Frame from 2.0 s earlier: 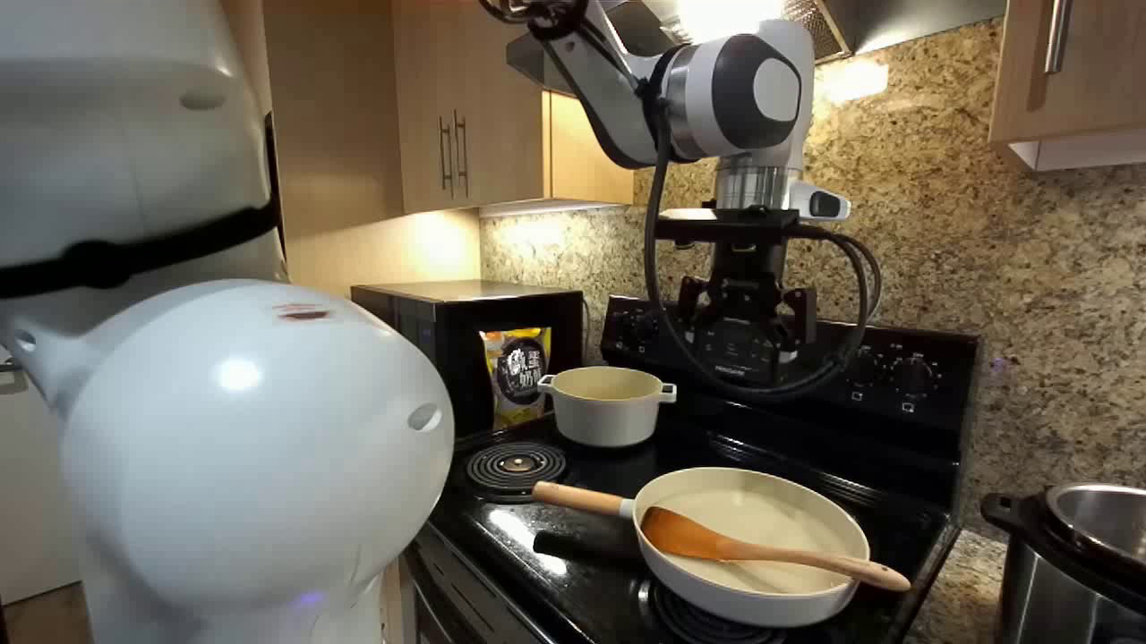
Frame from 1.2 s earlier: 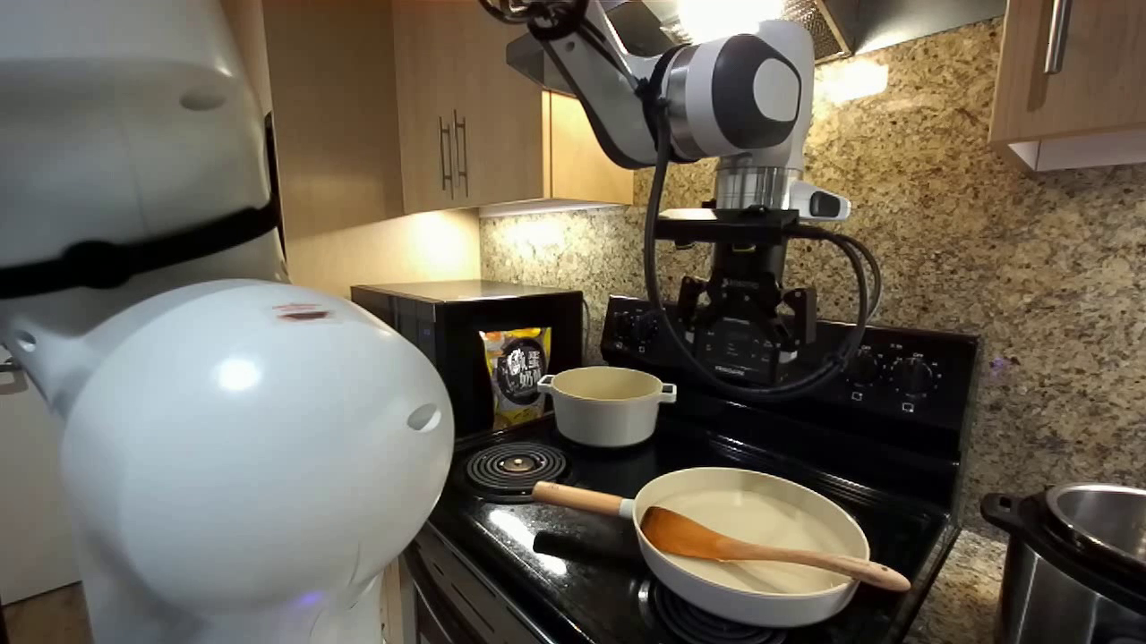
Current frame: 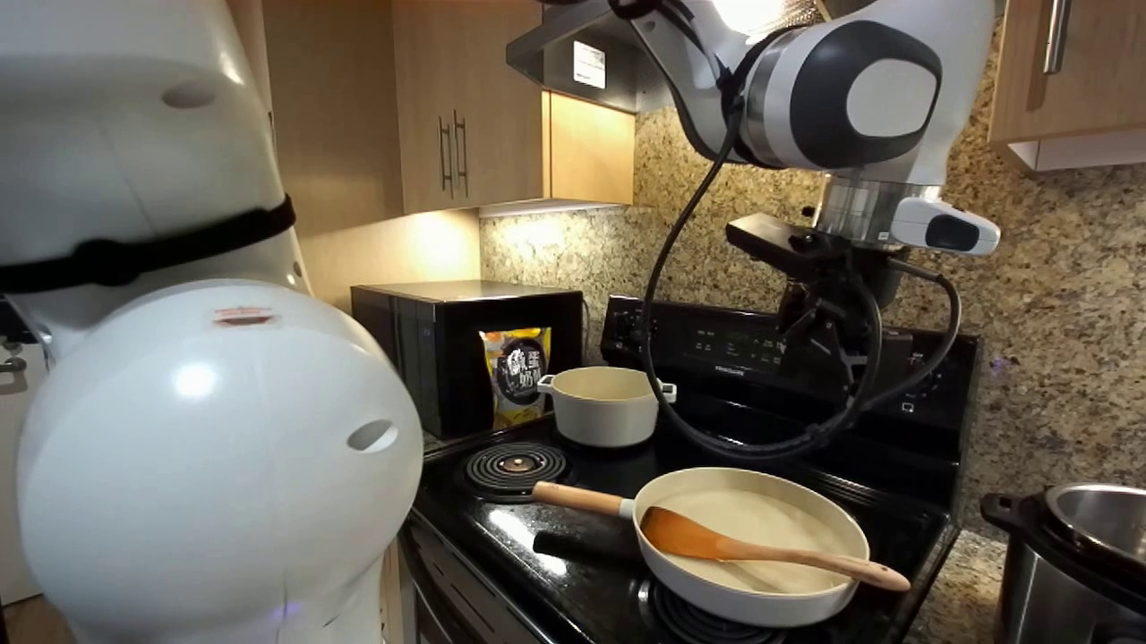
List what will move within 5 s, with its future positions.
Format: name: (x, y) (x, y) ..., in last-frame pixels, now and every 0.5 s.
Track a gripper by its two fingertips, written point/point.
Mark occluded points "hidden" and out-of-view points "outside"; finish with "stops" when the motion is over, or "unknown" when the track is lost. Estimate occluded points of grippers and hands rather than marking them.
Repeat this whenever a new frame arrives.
gripper: (840, 426)/(790, 382) (828, 438)/(794, 390) (814, 510)/(791, 455) (829, 543)/(821, 480) (856, 567)/(853, 500) (871, 580)/(870, 515) (863, 595)/(860, 532) (856, 610)/(854, 557) (864, 599)/(864, 576) (876, 580)/(874, 561) (892, 540)/(885, 522)

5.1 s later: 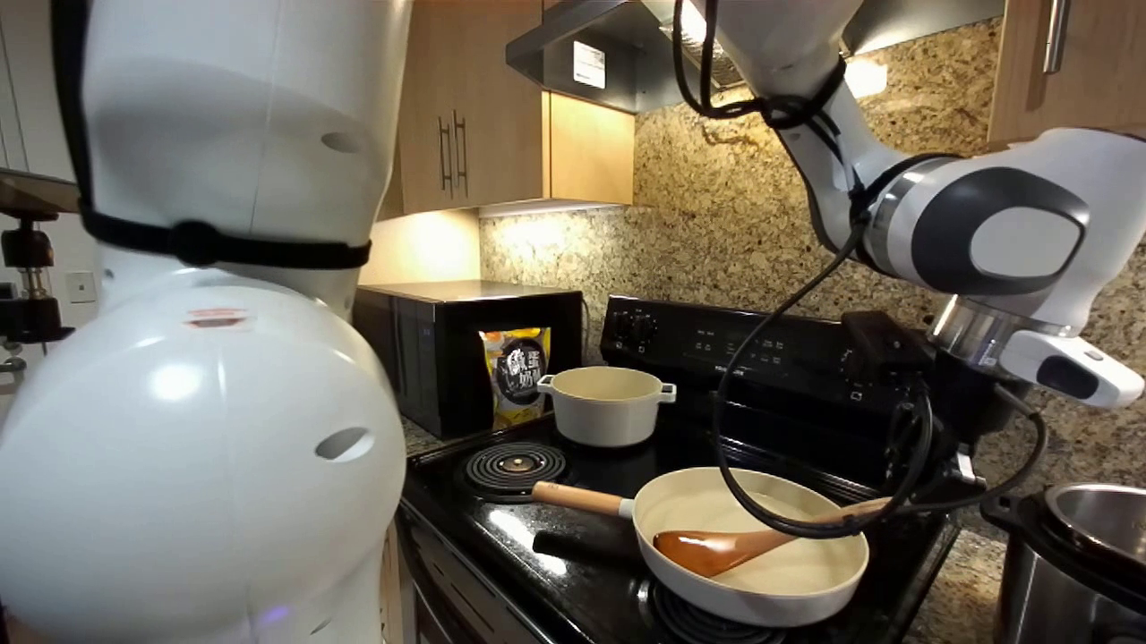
wooden spatula: (777, 535) (805, 542) (835, 544) (849, 532) (820, 511) (803, 511) (804, 525) (806, 539) (867, 541) (895, 520) (867, 494)
gripper: (896, 527)/(888, 510) (919, 507)/(909, 491) (962, 525)/(957, 510) (972, 513)/(973, 500) (932, 483)/(932, 471) (860, 470)/(860, 460) (854, 503)/(854, 492) (915, 533)/(917, 520) (995, 529)/(996, 514) (1021, 501)/(1021, 486) (968, 463)/(968, 450)

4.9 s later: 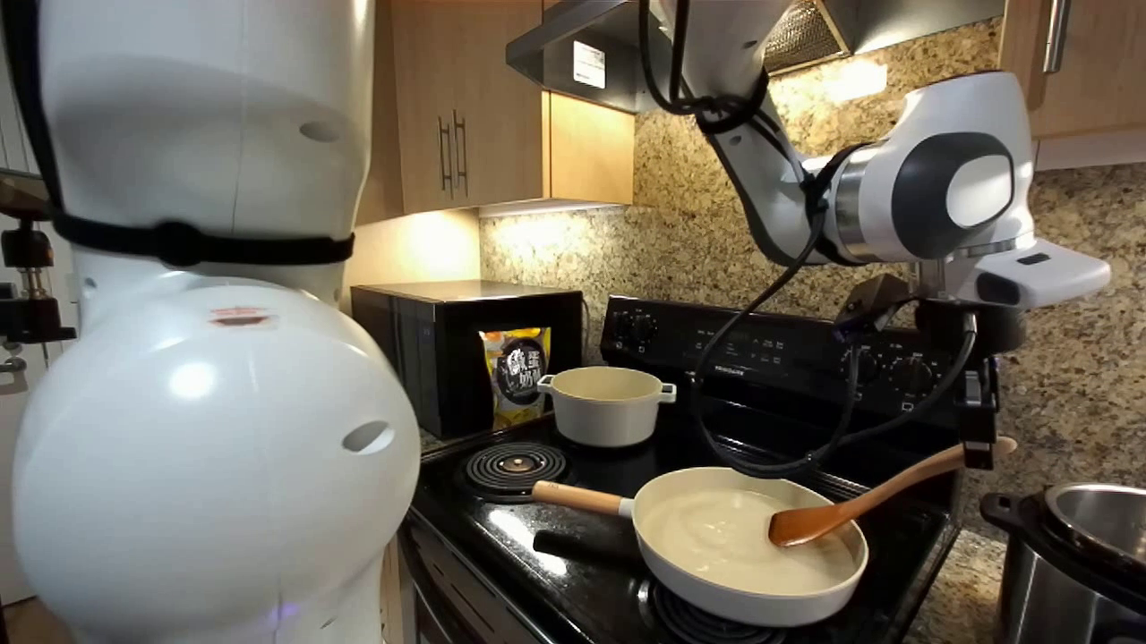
wooden spatula: (876, 495) (820, 490) (794, 501) (788, 518) (828, 530) (871, 529) (895, 506) (844, 494) (795, 485) (758, 500) (771, 518)
gripper: (980, 467)/(979, 454) (908, 455)/(907, 444) (887, 481)/(886, 468) (890, 499)/(888, 485) (942, 510)/(938, 494) (1003, 507)/(998, 490) (1013, 471)/(1008, 457) (943, 448)/(938, 437) (891, 446)/(886, 437) (860, 476)/(856, 467) (878, 507)/(875, 497)

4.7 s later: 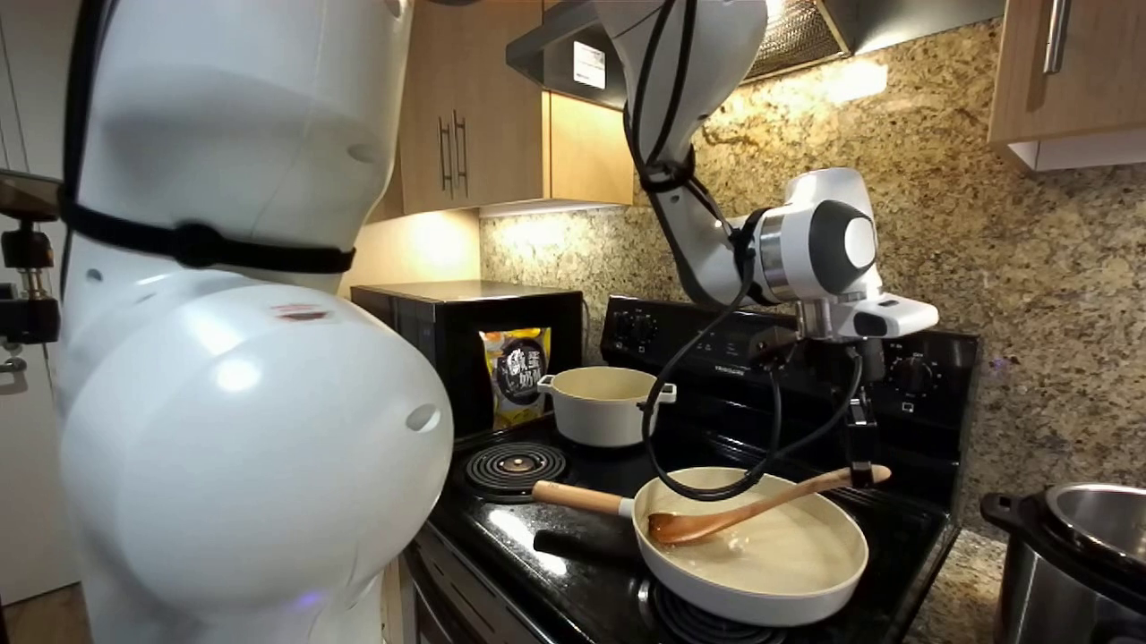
wooden spatula: (757, 508) (778, 523) (822, 517) (843, 495) (818, 480) (787, 491) (766, 504) (769, 520) (796, 526) (798, 517) (782, 501)
gripper: (863, 487)/(859, 477) (891, 511)/(887, 500) (942, 504)/(938, 494) (964, 458)/(959, 448) (921, 434)/(917, 426) (883, 454)/(879, 447) (862, 475)/(857, 467) (881, 503)/(875, 495) (922, 504)/(914, 496) (923, 474)/(915, 466) (891, 459)/(883, 453)

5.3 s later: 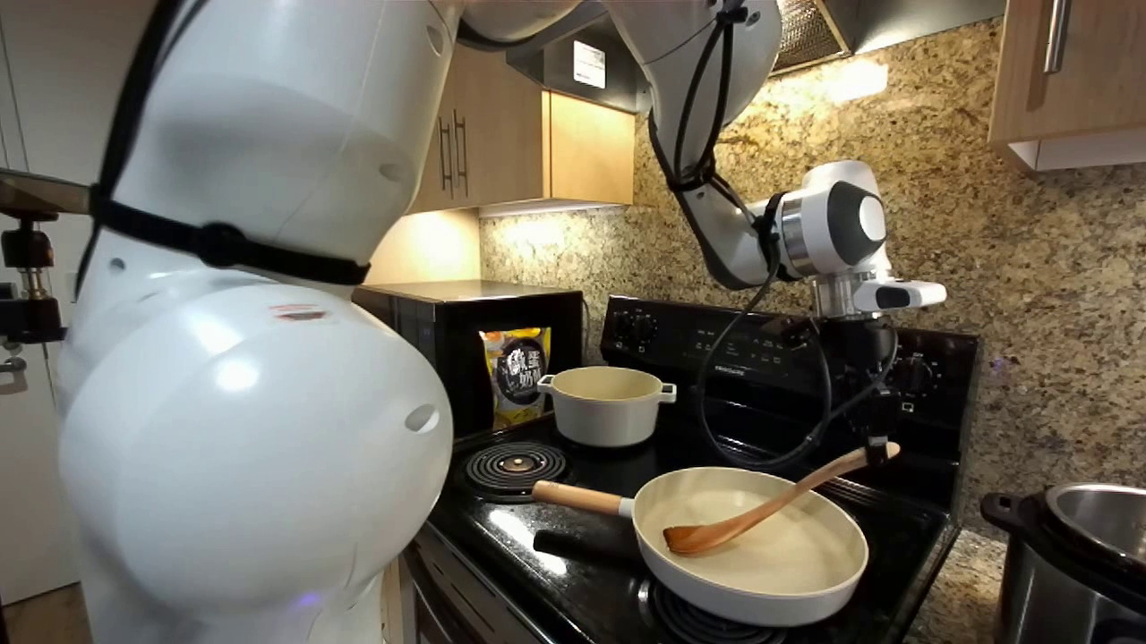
wooden spatula: (770, 506) (768, 521) (788, 531) (798, 530) (803, 508) (798, 481) (763, 495) (756, 521) (784, 523) (828, 515) (836, 498)
gripper: (878, 465)/(870, 459) (882, 486)/(874, 480) (910, 498)/(901, 491) (923, 493)/(913, 485) (917, 463)/(907, 456) (898, 442)/(891, 434) (869, 479)/(864, 470) (865, 526)/(862, 514) (897, 527)/(894, 514) (950, 512)/(947, 499) (949, 483)/(947, 470)

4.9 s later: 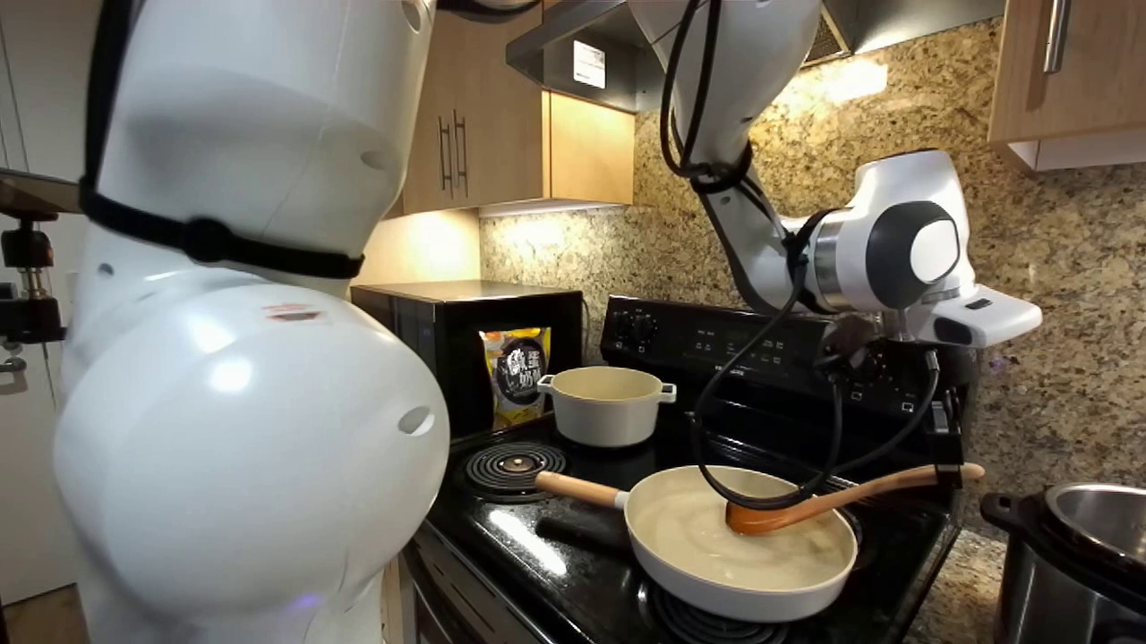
wooden spatula: (840, 497) (814, 501) (788, 504) (773, 523) (793, 536) (832, 535) (834, 517) (815, 492) (780, 491) (758, 508) (770, 526)
gripper: (950, 487)/(947, 474) (925, 465)/(924, 454) (886, 499)/(887, 488) (867, 550)/(874, 538) (878, 569)/(889, 556) (940, 567)/(950, 553) (960, 508)/(967, 495) (917, 465)/(920, 455) (872, 471)/(874, 462) (857, 501)/(859, 491) (879, 523)/(881, 513)

